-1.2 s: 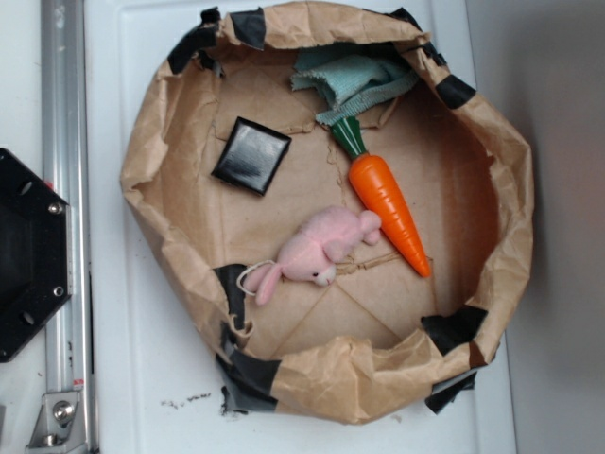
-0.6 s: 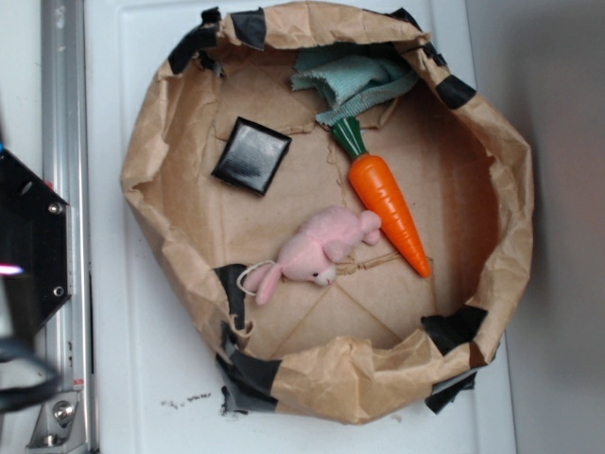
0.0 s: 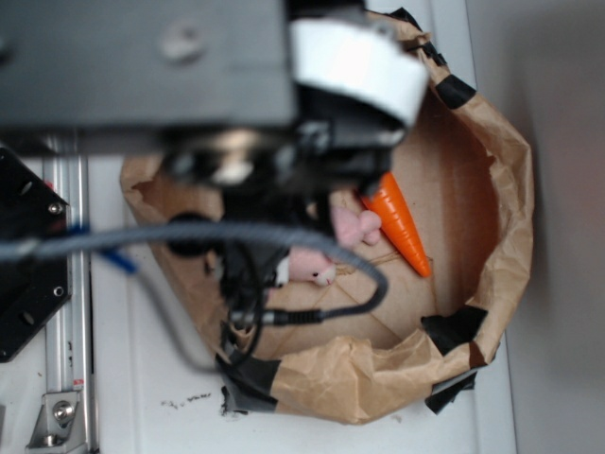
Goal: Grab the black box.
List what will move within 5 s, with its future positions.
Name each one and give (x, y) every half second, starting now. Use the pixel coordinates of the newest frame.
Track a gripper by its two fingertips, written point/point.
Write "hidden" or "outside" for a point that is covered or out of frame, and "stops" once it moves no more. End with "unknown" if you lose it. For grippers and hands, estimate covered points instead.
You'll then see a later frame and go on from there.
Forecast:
robot gripper: (279, 269)/(312, 137) (250, 192)/(293, 89) (240, 192)/(280, 100) (240, 192)/(277, 107) (241, 198)/(276, 118) (245, 210)/(276, 133) (239, 216)/(270, 142) (223, 211)/(255, 140) (221, 192)/(253, 114) (293, 225)/(313, 117) (340, 271)/(354, 139)

